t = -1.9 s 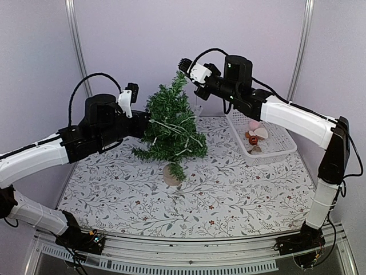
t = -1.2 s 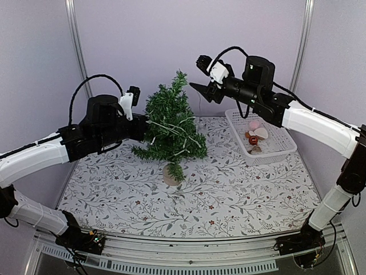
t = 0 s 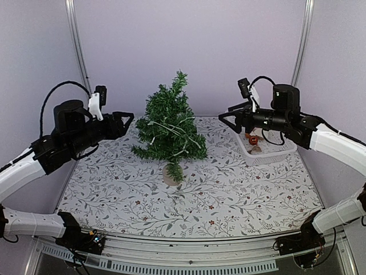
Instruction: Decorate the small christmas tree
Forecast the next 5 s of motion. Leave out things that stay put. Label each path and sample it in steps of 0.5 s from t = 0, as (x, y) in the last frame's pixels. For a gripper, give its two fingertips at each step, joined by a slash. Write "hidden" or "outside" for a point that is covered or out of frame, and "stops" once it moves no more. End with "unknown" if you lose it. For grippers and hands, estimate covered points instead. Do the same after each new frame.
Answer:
small green christmas tree: (170, 129) (170, 129) (170, 129) (170, 129) (173, 126) (177, 120) stops
white string lights: (177, 133) (177, 133) (177, 133) (177, 133) (179, 128) (184, 121) stops
robot's left gripper: (121, 118)/(133, 116) (120, 165)/(129, 160) (140, 179)/(147, 174) (160, 175)/(165, 170) (164, 171)/(167, 169) (169, 163)/(171, 161) (162, 161)/(167, 157) (143, 153)/(149, 146) (132, 139)/(140, 133) (127, 130)/(137, 124) (122, 130)/(131, 124)
robot's right gripper: (220, 117)/(229, 110) (222, 157)/(228, 158) (199, 171)/(204, 175) (186, 169)/(189, 173) (183, 167)/(185, 170) (186, 157)/(189, 160) (195, 151)/(198, 155) (227, 119)/(232, 124) (252, 113)/(263, 117) (252, 133)/(264, 131) (247, 139)/(259, 135)

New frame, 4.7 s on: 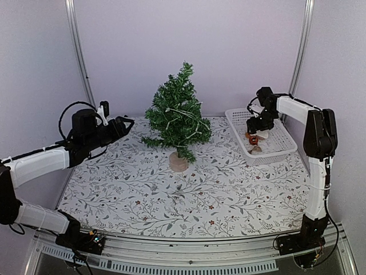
shiny red bauble: (253, 140) (253, 139) (252, 138) (244, 132) (233, 130) (220, 136) (212, 148) (210, 153) (208, 152) (206, 150) (202, 149)
robot's left gripper: (124, 128)/(133, 122) (123, 130)/(132, 124) (123, 132)/(132, 126) (115, 123)/(125, 120) (139, 139)/(147, 145) (184, 167)/(189, 174) (195, 156)/(200, 165) (204, 161)/(207, 168) (205, 165)/(206, 167) (202, 165)/(202, 165) (195, 159)/(195, 159)
robot's right gripper: (249, 133)/(261, 129) (249, 140)/(259, 136) (250, 142)/(258, 138) (247, 103)/(255, 102) (233, 121)/(237, 123) (218, 136)/(216, 137) (213, 151)/(210, 151) (210, 156)/(207, 155) (209, 155)/(206, 154) (205, 152)/(204, 152) (201, 150)/(202, 150)

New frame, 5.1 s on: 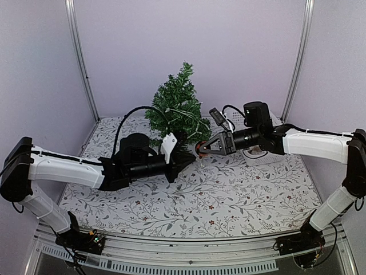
shiny red bauble: (201, 148) (200, 150) (198, 151) (198, 150) (198, 150) (197, 150) (197, 149) (197, 152) (194, 168) (186, 172) (188, 172)
robot's left gripper: (194, 158)/(194, 158) (192, 161)/(192, 161) (189, 164)/(189, 164) (187, 163)/(187, 163) (189, 164)/(189, 164) (189, 162)/(190, 162) (188, 160)/(188, 160) (188, 160)/(188, 160) (186, 159)/(188, 161) (171, 159)/(179, 165) (135, 150)/(141, 149)
robot's right gripper: (200, 150)/(201, 150) (197, 153)/(200, 153) (195, 152)/(198, 152) (194, 151)/(197, 151) (195, 152)/(198, 152) (195, 150)/(199, 150) (194, 149)/(198, 149) (194, 151)/(199, 150) (194, 151)/(203, 150) (201, 151)/(210, 151) (217, 150)/(223, 153)

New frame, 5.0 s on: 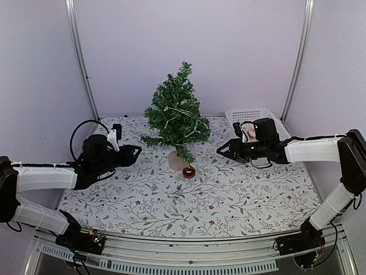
white string lights: (183, 118) (183, 118) (181, 118) (180, 118) (178, 117) (177, 117) (175, 117) (173, 116) (173, 116) (173, 116) (175, 114)
shiny red bauble: (189, 172) (190, 171) (192, 171) (194, 171) (196, 171) (200, 165) (205, 158) (209, 152) (211, 150) (210, 147) (202, 135)
robot's left gripper: (134, 150)/(141, 149) (151, 147)/(154, 145) (163, 149)/(165, 147) (169, 153)/(172, 152) (168, 156)/(170, 155) (165, 159)/(167, 158) (166, 168)/(168, 168) (162, 172)/(164, 170) (155, 157)/(158, 155) (162, 153)/(165, 151) (167, 159)/(169, 158)
robot's right gripper: (217, 151)/(223, 155) (213, 161)/(216, 163) (201, 159)/(203, 161) (194, 161)/(195, 163) (187, 159)/(189, 160) (184, 154)/(186, 155) (183, 152)/(184, 152) (186, 150)/(189, 151) (198, 130)/(203, 131) (215, 119)/(222, 122) (254, 115)/(261, 118)

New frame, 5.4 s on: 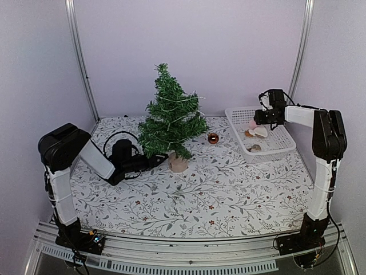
shiny red bauble: (213, 138) (205, 138) (209, 139) (208, 137) (204, 140) stops
brown and white figure ornament: (256, 132) (256, 132) (256, 131) (259, 110) (245, 120) (218, 146) (194, 151) (188, 162) (187, 162) (188, 160) (190, 157)
robot's left gripper: (163, 159)/(168, 157) (160, 157)/(166, 154) (157, 151)/(163, 148) (149, 147)/(155, 145) (131, 147)/(139, 146) (142, 145)/(149, 153) (162, 138)/(165, 144) (172, 148)/(176, 161) (180, 161)/(180, 162) (179, 160)/(179, 160) (184, 160)/(184, 160)
robot's right gripper: (255, 118)/(264, 118) (258, 134)/(266, 130) (259, 132)/(261, 131) (264, 112)/(264, 112) (251, 120)/(251, 120) (223, 152)/(223, 152) (202, 152)/(202, 152) (195, 163)/(195, 163) (195, 165)/(195, 164) (201, 168)/(199, 158) (194, 158)/(194, 154)

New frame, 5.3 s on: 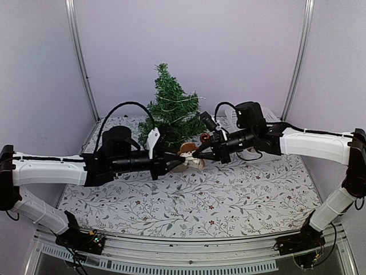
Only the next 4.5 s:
brown and white figure ornament: (191, 156) (193, 171) (194, 177) (195, 175) (196, 174) (198, 171) (199, 169) (199, 169) (198, 168) (197, 166)
robot's left gripper: (182, 155)/(185, 160) (170, 156)/(174, 161) (177, 159)/(180, 163) (180, 157)/(182, 160) (184, 157)/(184, 157) (186, 153)/(186, 153) (188, 150)/(188, 150) (189, 150)/(189, 151) (186, 154)/(186, 154) (187, 153)/(187, 153)
robot's right gripper: (194, 155)/(194, 155) (197, 176)/(198, 176) (196, 176)/(196, 175) (197, 176)/(197, 175) (197, 175)/(197, 174) (201, 170)/(201, 169) (201, 169)/(201, 168) (202, 166)/(202, 166) (200, 168)/(200, 168) (202, 163)/(202, 162)

